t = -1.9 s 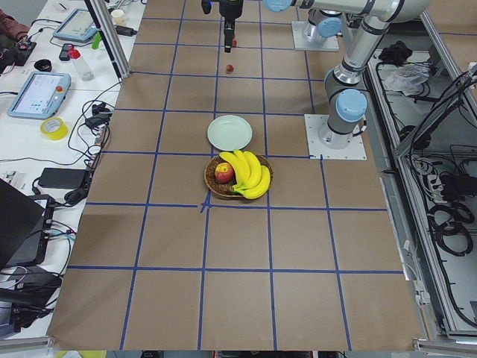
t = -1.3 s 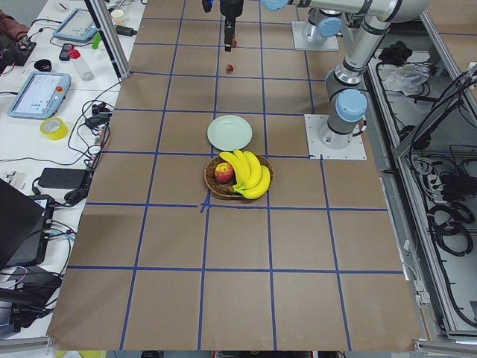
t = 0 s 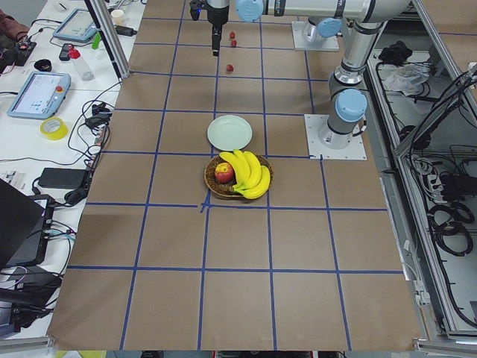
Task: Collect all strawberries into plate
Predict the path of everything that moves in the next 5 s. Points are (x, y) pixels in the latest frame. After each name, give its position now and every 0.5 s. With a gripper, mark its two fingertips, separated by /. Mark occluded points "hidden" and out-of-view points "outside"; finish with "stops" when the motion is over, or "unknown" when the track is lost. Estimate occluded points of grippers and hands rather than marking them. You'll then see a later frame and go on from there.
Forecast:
red strawberry: (230, 69) (230, 69) (230, 69) (230, 69) (230, 69) (230, 69) (229, 67) (228, 64) (226, 75) (223, 99) (221, 120)
robot's left gripper: (216, 57)/(218, 43) (214, 56)/(214, 42) (213, 57)/(212, 44) (216, 65)/(215, 52) (223, 70)/(222, 58) (229, 72)/(228, 61) (231, 72)/(230, 66) (230, 69)/(229, 65) (219, 76)/(219, 72) (218, 104)/(218, 99) (223, 129)/(224, 124)
robot's right gripper: outside outside outside outside outside outside outside outside outside (231, 30)/(230, 20) (234, 46)/(233, 37)

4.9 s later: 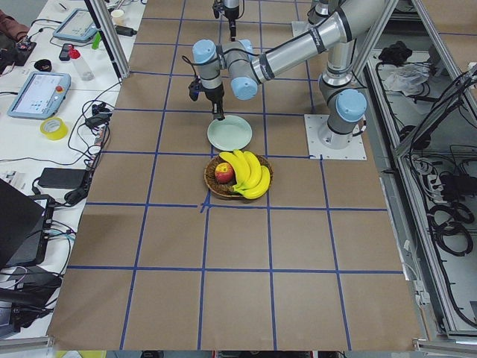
red strawberry: (221, 117) (223, 130) hidden hidden hidden hidden (218, 125) stops
red strawberry: hidden (233, 43) (231, 43) (228, 43) hidden hidden hidden hidden (229, 90) stops
robot's left gripper: (222, 124)/(223, 119) (224, 135)/(225, 130) (224, 138)/(225, 129) (222, 139)/(224, 125) (221, 139)/(222, 123) (218, 138)/(219, 122) (218, 139)/(219, 123) (217, 136)/(218, 120) (218, 109)/(217, 94) (222, 94)/(220, 81) (229, 96)/(228, 84)
robot's right gripper: (234, 45)/(233, 35) (234, 49)/(234, 40) (234, 49)/(234, 44) (229, 47)/(229, 43) (226, 62)/(228, 59) (226, 86)/(228, 83) (228, 86)/(230, 80) (220, 62)/(224, 53) (220, 38)/(222, 28) (228, 37)/(229, 28) (234, 42)/(234, 35)

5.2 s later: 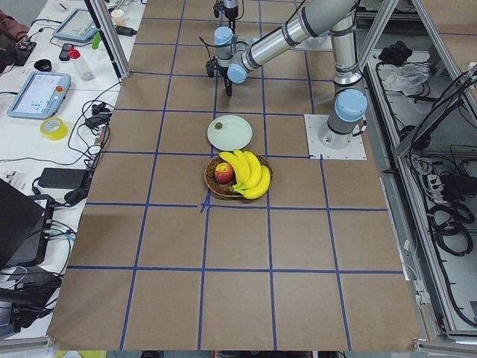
red strawberry: (229, 90) (228, 89) (222, 97) (216, 105) (219, 120) (223, 134) (226, 143) (226, 144) stops
robot's left gripper: (230, 97)/(229, 86) (229, 94)/(229, 89) (223, 96)/(222, 91) (216, 113)/(216, 107) (223, 136)/(223, 130) (222, 141)/(224, 129) (218, 130)/(219, 115) (222, 104)/(220, 90) (231, 94)/(228, 82) (233, 94)/(231, 84) (231, 93)/(230, 87)
robot's right gripper: (234, 41)/(234, 37) (231, 41)/(231, 38) (228, 50)/(228, 47) (228, 72)/(230, 70) (229, 88)/(231, 85) (227, 73)/(231, 65) (224, 31)/(228, 22) (223, 4)/outside outside outside outside

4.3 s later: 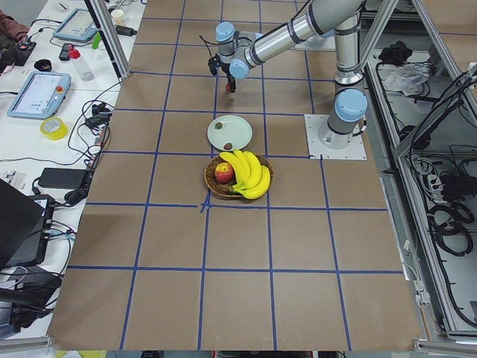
red strawberry: (229, 87) (228, 86) (227, 86) (224, 86) (217, 95) (216, 118) (219, 126) (222, 128) (225, 129) stops
robot's left gripper: (233, 93)/(231, 83) (232, 94)/(230, 86) (231, 93)/(230, 89) (227, 90)/(226, 86) (220, 98)/(219, 94) (218, 128)/(219, 123) (222, 137)/(223, 132) (218, 136)/(221, 122) (211, 123)/(214, 110) (207, 87)/(212, 75) (217, 58)/(223, 46)

